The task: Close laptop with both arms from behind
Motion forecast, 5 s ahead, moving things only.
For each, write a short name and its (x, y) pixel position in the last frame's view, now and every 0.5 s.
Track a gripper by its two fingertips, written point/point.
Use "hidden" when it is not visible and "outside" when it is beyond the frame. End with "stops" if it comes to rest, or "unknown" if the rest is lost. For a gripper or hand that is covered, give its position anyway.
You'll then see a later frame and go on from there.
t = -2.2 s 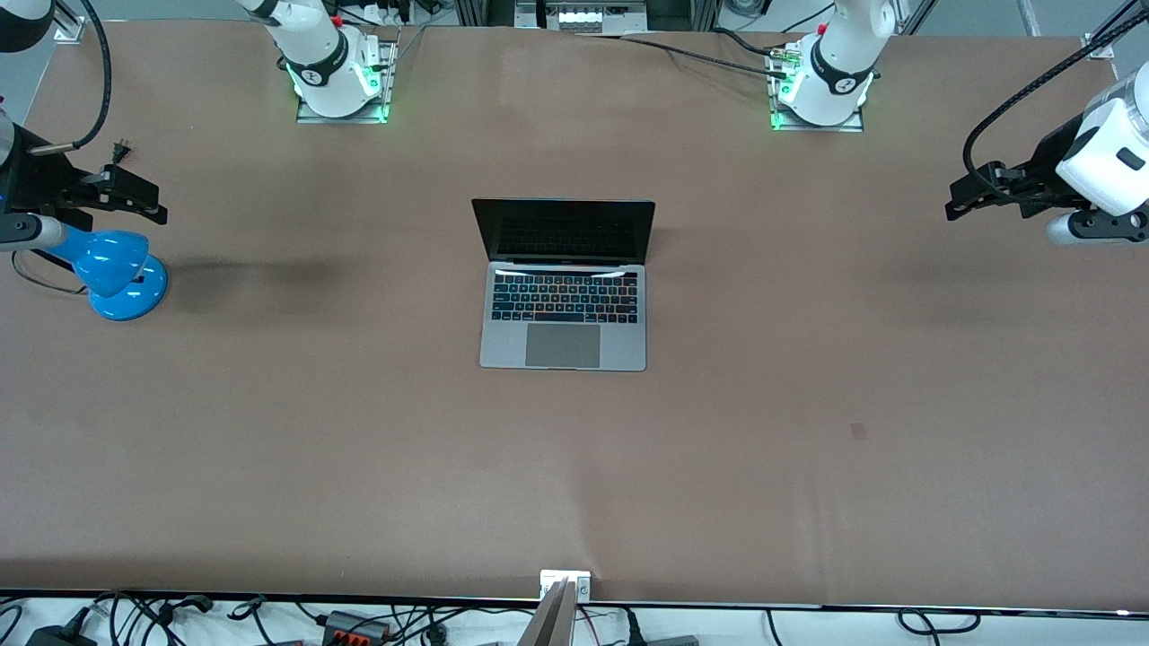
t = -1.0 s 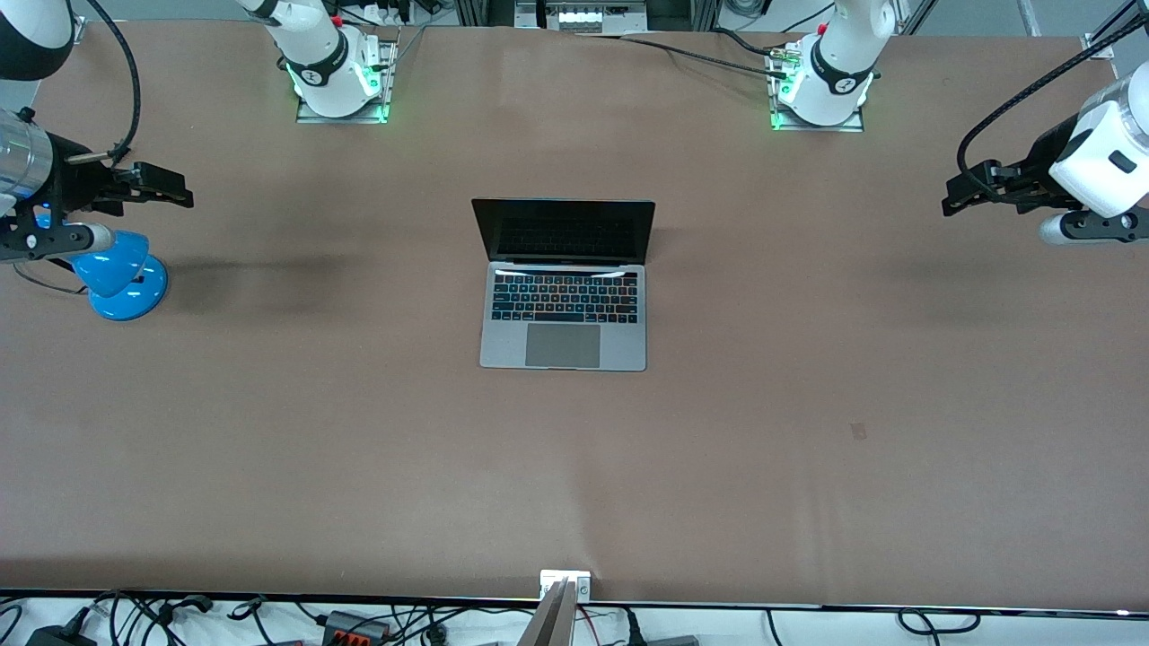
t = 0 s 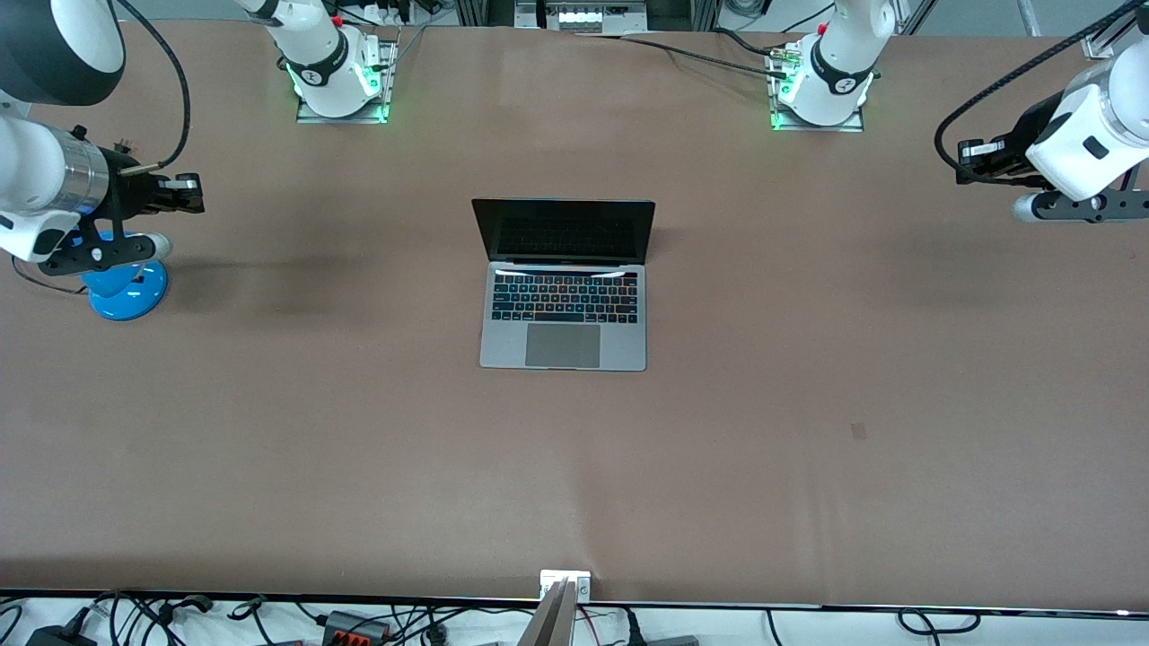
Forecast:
silver laptop: (564, 285) (564, 285) (564, 285) (564, 285) (564, 285) (564, 285) (564, 285) (564, 294) (564, 307) stops
robot's left gripper: (961, 173)/(962, 173) (914, 182)/(915, 182) (811, 195)/(811, 195) (694, 177)/(694, 177) (660, 184)/(661, 184) (632, 179)/(632, 179) (633, 194)/(633, 194) (629, 211)/(629, 211) (628, 234)/(629, 234) (627, 261)/(627, 261) (620, 283)/(620, 283)
robot's right gripper: (198, 206)/(201, 205) (254, 205)/(255, 205) (332, 191)/(333, 191) (417, 155)/(418, 155) (460, 161)/(460, 161) (473, 174)/(474, 174) (490, 196)/(490, 195) (494, 213)/(494, 213) (492, 237)/(492, 237) (493, 263)/(493, 263) (500, 296)/(501, 296)

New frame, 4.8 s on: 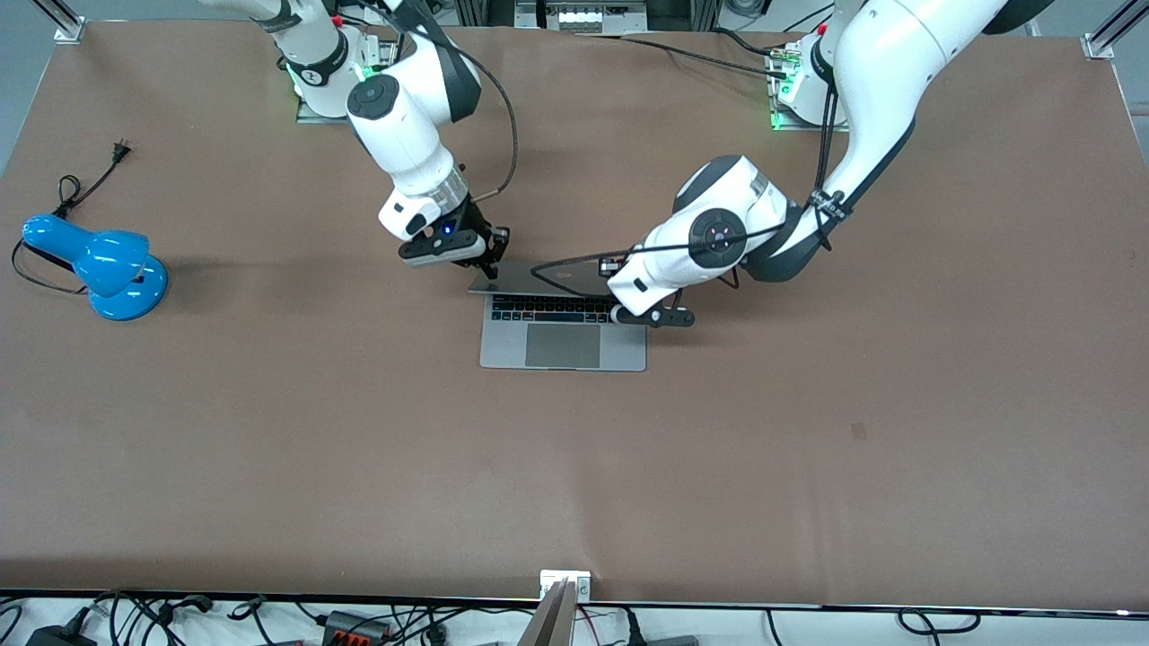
robot's left gripper: (621, 274)/(621, 274) (616, 292)/(616, 292) (620, 300)/(620, 300) (619, 312)/(620, 312) (619, 313)/(620, 313) (625, 324)/(626, 324) (654, 321)/(656, 321) (680, 308)/(683, 308) (738, 296)/(752, 296) (776, 281)/(813, 278) (837, 266)/(899, 259)
robot's right gripper: (493, 277)/(493, 276) (503, 313)/(504, 313) (507, 332)/(507, 332) (508, 336)/(509, 336) (512, 337)/(513, 337) (515, 338)/(515, 338) (515, 337)/(515, 337) (508, 330)/(509, 330) (464, 310)/(469, 309) (327, 254)/(365, 249) (206, 171)/(276, 166)

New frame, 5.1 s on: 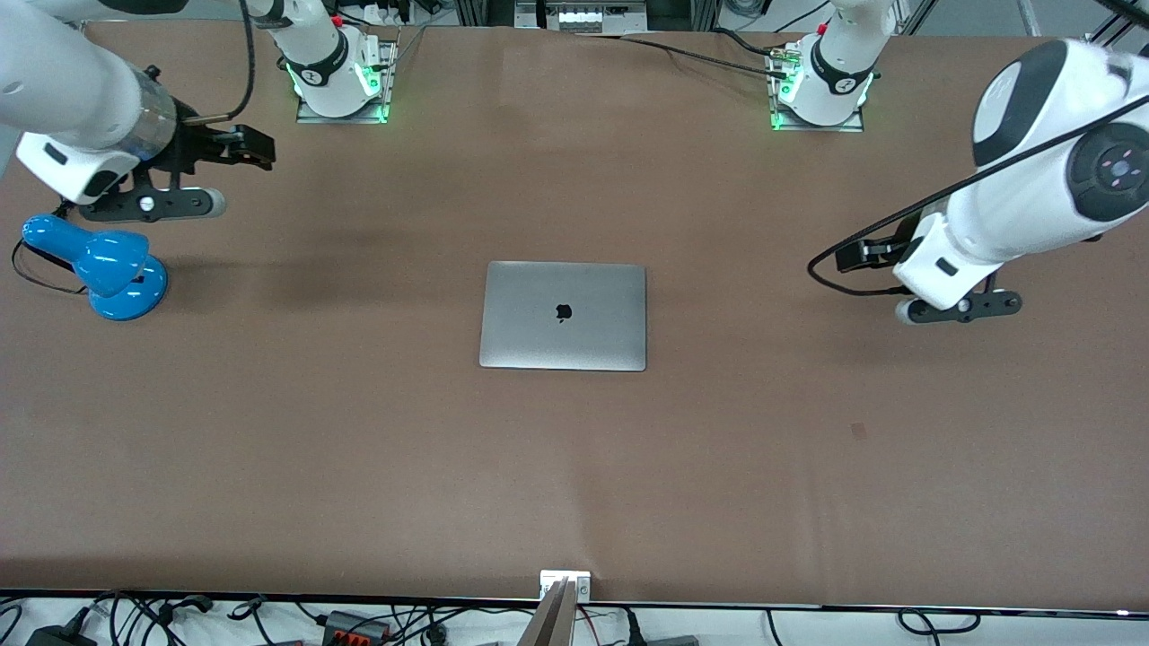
robot's left gripper: (845, 263)/(909, 255) (901, 231)/(971, 218) (899, 226)/(969, 213) (889, 203)/(961, 189) (900, 188)/(974, 184) (929, 195)/(1002, 189) (932, 180)/(1006, 175) stops
robot's right gripper: (194, 168)/(264, 164) (133, 237)/(204, 236) (81, 221)/(153, 224) (104, 204)/(175, 205) (106, 210)/(175, 211) (105, 210)/(174, 212) (104, 210)/(172, 212) (103, 210)/(171, 212) (103, 210)/(171, 212) (102, 211)/(171, 213) (51, 208)/(121, 215)

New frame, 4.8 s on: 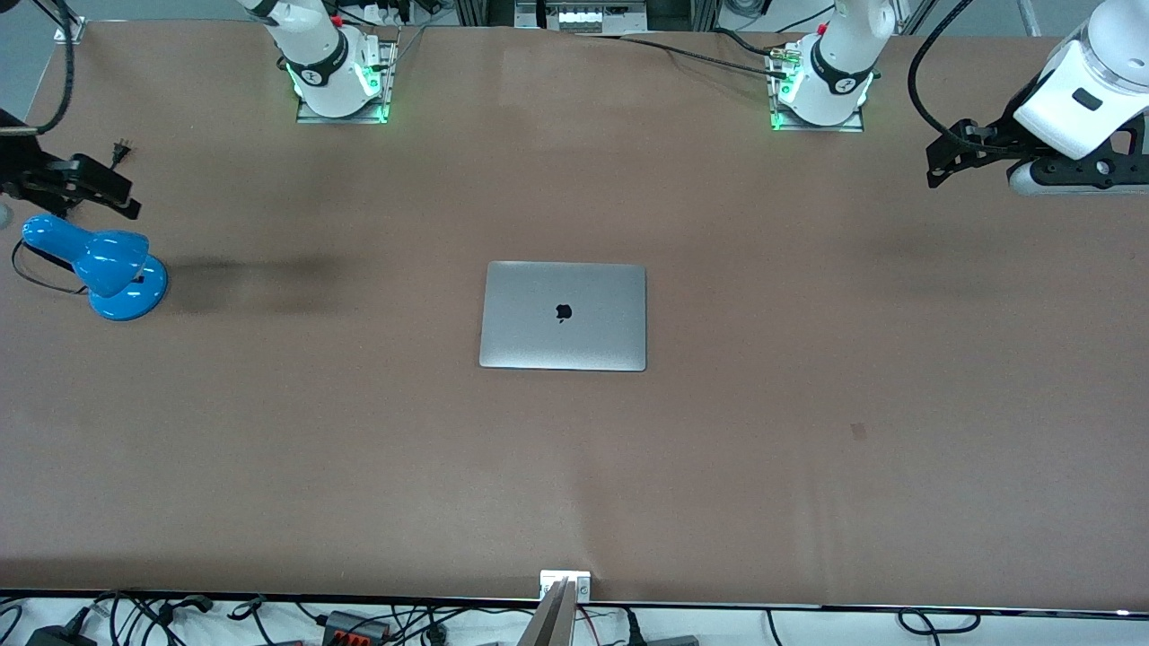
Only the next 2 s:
robot's right gripper: (64, 208)/(134, 213) (47, 214)/(118, 222) (34, 214)/(106, 222) (56, 232)/(126, 239) (68, 238)/(137, 244)

